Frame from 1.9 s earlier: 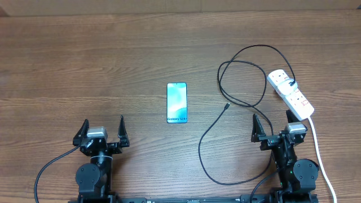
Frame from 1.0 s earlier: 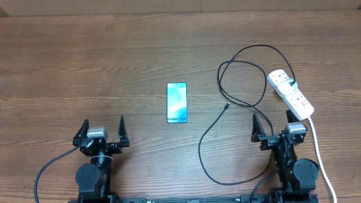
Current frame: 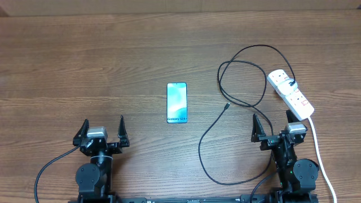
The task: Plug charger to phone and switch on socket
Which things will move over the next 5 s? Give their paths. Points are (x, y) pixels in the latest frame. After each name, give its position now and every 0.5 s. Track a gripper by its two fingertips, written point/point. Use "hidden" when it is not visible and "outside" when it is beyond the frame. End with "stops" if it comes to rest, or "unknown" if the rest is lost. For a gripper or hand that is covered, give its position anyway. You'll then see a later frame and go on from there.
robot's left gripper: (89, 121)/(120, 118) (89, 121)/(120, 118) (89, 121)/(120, 118) (89, 121)/(120, 118) (89, 121)/(120, 118) (89, 121)/(120, 118) (89, 121)/(120, 118) (89, 121)/(120, 118) (90, 121)/(120, 118) (105, 109)/(134, 119) (87, 102)/(121, 106)

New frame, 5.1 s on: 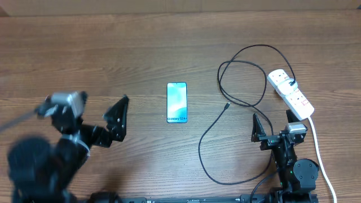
robot's left gripper: (89, 93)/(124, 97) (137, 80)/(168, 80) (152, 79)/(183, 78) (167, 86)/(195, 85) (149, 78)/(181, 76) (155, 97)/(184, 93) (158, 102)/(186, 97) (162, 96)/(188, 93) (163, 101)/(188, 100) (166, 100)/(191, 99) (165, 102)/(190, 102)

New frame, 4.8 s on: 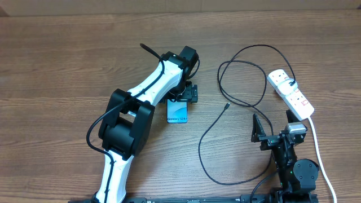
robot's left gripper: (166, 102)/(190, 101) (164, 102)/(189, 102) (164, 103)/(188, 103) (163, 104)/(188, 103) (163, 104)/(187, 102) (164, 104)/(188, 104) (166, 105)/(188, 104) (167, 105)/(187, 105) (168, 105)/(186, 105) (166, 106)/(184, 106) (164, 104)/(182, 103)

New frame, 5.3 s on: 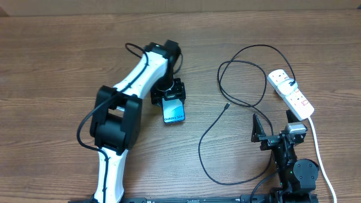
Galaxy smartphone with blue screen: (172, 103) (185, 92) (187, 76) (181, 70) (175, 67) stops
robot's left gripper: (164, 106)/(182, 103) (180, 100)/(192, 87) (186, 83)/(189, 64) (180, 78)/(181, 58) (174, 76)/(175, 55) stops
robot's right gripper: (256, 115)/(287, 111) (256, 115)/(287, 111) (256, 115)/(287, 111) (256, 115)/(287, 111) (256, 115)/(287, 111) (256, 115)/(287, 111) (232, 133)/(254, 116) (240, 151)/(255, 120) (244, 114)/(258, 100) (260, 105)/(286, 118) (237, 108)/(261, 118)

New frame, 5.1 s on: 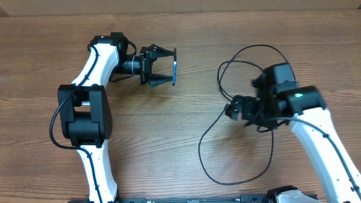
robot's left gripper: (174, 76)/(175, 55) (174, 76)/(175, 55) (174, 76)/(175, 55) (174, 76)/(175, 55) (178, 79)/(180, 58) (178, 79)/(180, 58) (179, 78)/(180, 57) (179, 78)/(180, 57) (179, 78)/(180, 57) (179, 78)/(180, 57) (175, 81)/(182, 61)
robot's right gripper: (227, 113)/(253, 119) (200, 100)/(227, 99) (184, 75)/(209, 70) (164, 88)/(194, 82) (162, 73)/(192, 70) (169, 74)/(194, 75) (174, 72)/(194, 74) (175, 72)/(191, 74) (175, 72)/(191, 74) (177, 72)/(189, 73) (206, 62)/(222, 66)

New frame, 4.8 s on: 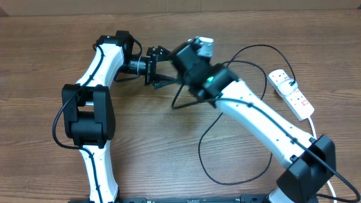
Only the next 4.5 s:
robot's left gripper: (178, 79)/(180, 59) (174, 83)/(189, 66) (166, 61)/(193, 55) (179, 53)/(207, 48) (192, 55)/(219, 50) (192, 62)/(217, 54) (190, 72)/(214, 66) (188, 77)/(211, 70) (183, 80)/(206, 73) (194, 77)/(217, 71)
robot's right gripper: (191, 68)/(201, 70) (228, 61)/(247, 69) (240, 61)/(265, 74) (247, 61)/(272, 74) (269, 67)/(295, 82) (284, 69)/(309, 86) stops

